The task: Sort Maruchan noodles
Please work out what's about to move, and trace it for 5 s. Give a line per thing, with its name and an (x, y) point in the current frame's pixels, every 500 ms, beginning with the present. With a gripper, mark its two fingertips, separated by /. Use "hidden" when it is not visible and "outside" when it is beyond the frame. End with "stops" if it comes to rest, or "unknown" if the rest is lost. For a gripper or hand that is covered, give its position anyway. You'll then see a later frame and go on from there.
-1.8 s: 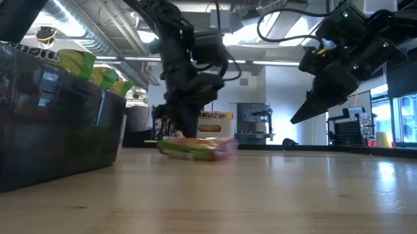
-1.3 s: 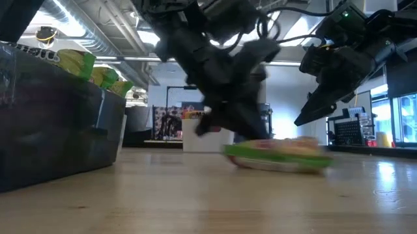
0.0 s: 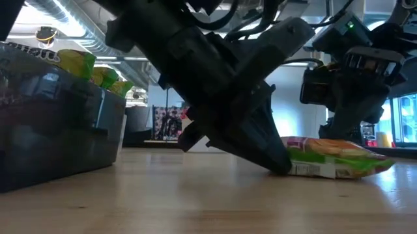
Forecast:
green lime chili noodle packet: (328, 158) (326, 148) (337, 138) (361, 112) (368, 92) (370, 75) (359, 76) (338, 66) (303, 39) hidden (20, 26)
robot's left gripper: (287, 170)/(288, 170) (284, 165)/(285, 165) (285, 160)/(286, 160) (307, 80)/(308, 79) (332, 49)/(348, 26) (336, 60)/(367, 17) (335, 78)/(363, 41) (339, 73)/(353, 54) (277, 32)/(288, 11) outside outside
robot's right gripper: (332, 138)/(322, 164) (324, 135)/(316, 165) (330, 128)/(320, 152) (383, 105)/(370, 118) (408, 99)/(389, 110) (395, 74)/(377, 87) (361, 79)/(348, 91) (365, 66)/(341, 90) outside outside/(411, 66) outside/(391, 68)

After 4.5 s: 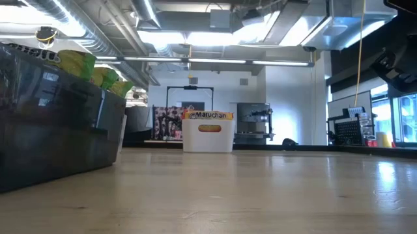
green lime chili noodle packet: hidden (20, 26) (36, 30) (41, 49) (34, 64) (26, 56) (21, 52) (18, 53) hidden hidden hidden
black plastic bin: (57, 120) (57, 120) (59, 119) (59, 119) (59, 119) (56, 118) (55, 118) (47, 118) (27, 123) (12, 123) (7, 122)
robot's left gripper: outside outside outside outside outside outside (226, 10)/outside (135, 119)/(131, 109) (49, 120)/(20, 112) outside (146, 59)/(139, 50)
robot's right gripper: outside/(411, 66) outside/(391, 68) outside/(390, 68) outside/(391, 68) outside/(391, 68) outside/(391, 68) outside/(391, 73) outside/(388, 83) outside/(388, 83) outside/(387, 81) outside/(377, 81)

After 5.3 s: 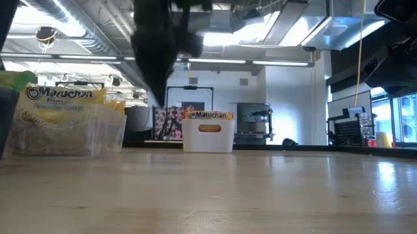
clear plastic bin: (66, 130) (53, 130) (45, 130) stops
robot's left gripper: (165, 103)/(164, 102) (117, 141)/(114, 143) (77, 134)/(68, 137) (140, 104)/(138, 100) (167, 36)/(162, 21) (161, 45)/(157, 36) (137, 41)/(131, 30) (124, 49)/(118, 38) (120, 60)/(117, 49) (115, 64)/(115, 64) (112, 59)/(112, 59)
robot's right gripper: outside/(375, 81) (415, 63)/(373, 89) (415, 68)/(374, 92) (411, 60)/(371, 86) (331, 68)/(318, 81) (300, 56)/(300, 57) (309, 64)/(308, 65) (315, 65)/(315, 66) (315, 76)/(314, 76) (320, 70)/(319, 71) (321, 65)/(321, 66)

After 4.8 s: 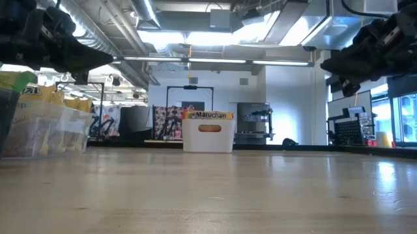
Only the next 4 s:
robot's right gripper: (323, 66)/(322, 67) (318, 71)/(317, 72) (320, 67)/(319, 68) (319, 68)/(319, 69) (317, 72)/(317, 73) (320, 66)/(320, 67) (329, 59)/(328, 60) stops

